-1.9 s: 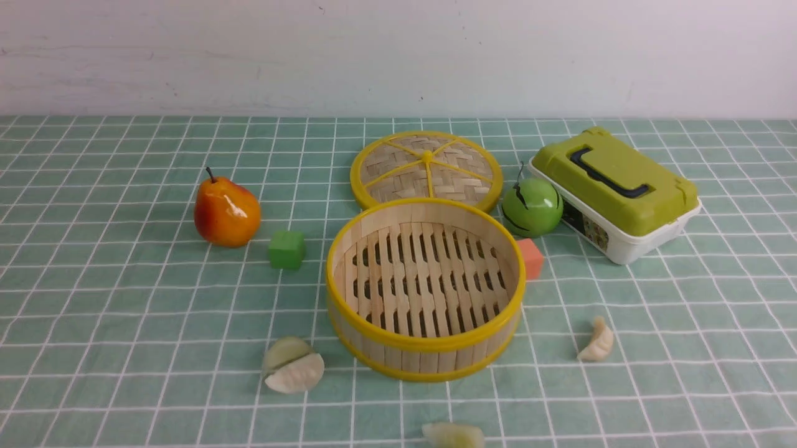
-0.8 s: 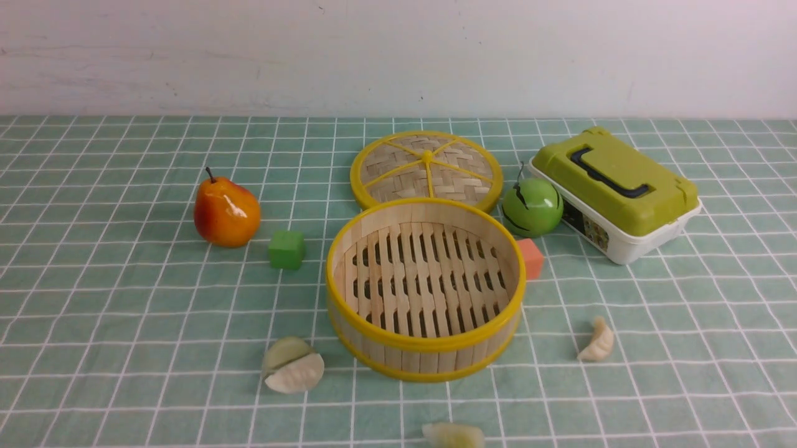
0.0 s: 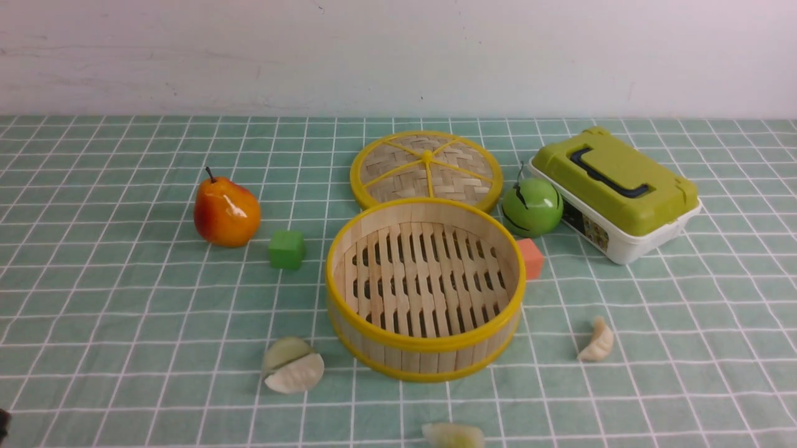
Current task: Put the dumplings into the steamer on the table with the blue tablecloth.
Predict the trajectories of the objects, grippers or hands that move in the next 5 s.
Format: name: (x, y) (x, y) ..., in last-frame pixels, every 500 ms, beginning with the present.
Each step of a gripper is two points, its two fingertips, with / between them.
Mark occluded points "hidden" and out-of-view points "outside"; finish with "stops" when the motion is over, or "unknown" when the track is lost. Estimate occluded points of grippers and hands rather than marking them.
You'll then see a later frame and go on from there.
pale green dumpling: (286, 356) (286, 356) (286, 356) (286, 356) (286, 356) hidden hidden hidden (458, 255) stops
robot's left gripper: outside/(5, 422) outside outside (84, 372)/(84, 372) (218, 317)/(242, 328) (255, 336)/(291, 357) (281, 322)/(296, 331) (442, 229)/(459, 232) (441, 250)/(476, 257) (405, 239)/(448, 250) (353, 185)/(395, 195)
robot's right gripper: outside outside outside (654, 394)/(655, 394) (652, 389)/(654, 388) (651, 387)/(653, 386) (651, 386)/(654, 383) (686, 436)/(690, 432) outside/(770, 443) (755, 398)/(762, 390) (750, 358)/(761, 349)

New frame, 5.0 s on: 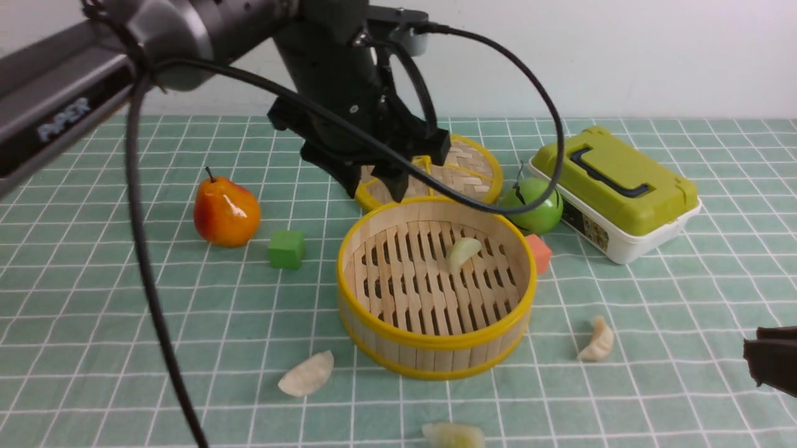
white dumpling: (306, 375) (306, 375) hidden hidden (409, 228) (407, 248) (402, 245) (402, 244) (402, 244) (402, 244) hidden
pale green dumpling: (455, 436) (455, 436) (455, 436) (455, 436) (455, 436) (455, 436) (455, 436) (455, 436) (455, 436) (458, 402) (429, 347)
robot's left gripper: (353, 185)/(395, 195) (214, 348)/(260, 357) (285, 351)/(318, 367) (298, 352)/(319, 364) (401, 232)/(423, 235) (401, 251)/(421, 258) (365, 168)/(411, 181) (256, 90)/(256, 90) (109, 399)/(109, 399) outside outside
robot's right gripper: (750, 358)/(761, 349) (747, 353)/(759, 343) (745, 356)/(758, 345) (756, 381)/(770, 368) (754, 368)/(769, 354) (753, 369)/(769, 354) (732, 370)/(741, 359) (531, 416)/(532, 415) outside/(475, 401) (453, 447)/(463, 424) (379, 293)/(397, 277)

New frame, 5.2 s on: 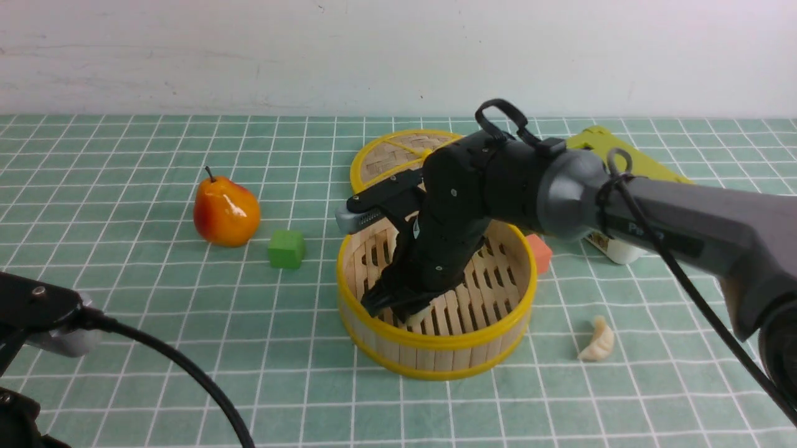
cream crescent dumpling: (598, 341) (598, 341) (599, 343) (600, 345) (492, 259) (474, 297) stops
robot's right gripper: (397, 310)/(415, 298) (455, 283)/(505, 250) (585, 324)/(637, 320) (584, 346)/(606, 344) (479, 255)/(495, 248) (457, 291)/(488, 279) (561, 197)/(578, 190) (706, 242)/(706, 241) (722, 244)/(724, 244) outside outside

